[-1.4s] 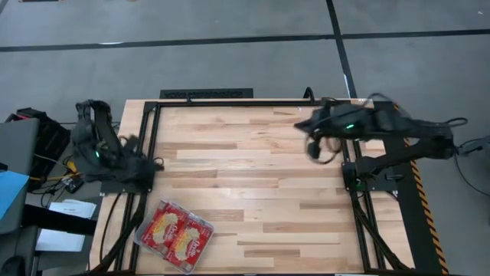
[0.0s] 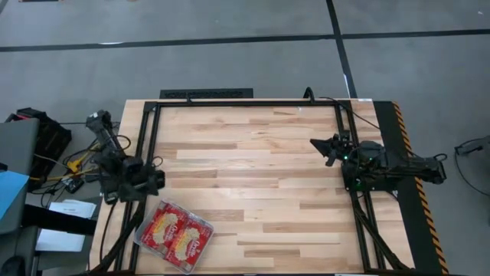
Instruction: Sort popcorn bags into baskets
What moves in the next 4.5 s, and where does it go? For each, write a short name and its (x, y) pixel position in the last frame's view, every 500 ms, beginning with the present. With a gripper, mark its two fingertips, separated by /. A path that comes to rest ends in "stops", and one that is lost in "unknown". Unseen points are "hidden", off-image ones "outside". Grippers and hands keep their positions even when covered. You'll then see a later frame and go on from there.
robot's left gripper: (156, 192)/(141, 198) (158, 188)/(143, 196) (177, 198)/(167, 208) (182, 194)/(173, 204) (187, 186)/(181, 197) stops
robot's right gripper: (310, 140)/(310, 140) (318, 131)/(318, 130) (308, 142)/(308, 141) (306, 147)/(306, 147) (304, 158)/(304, 156) stops

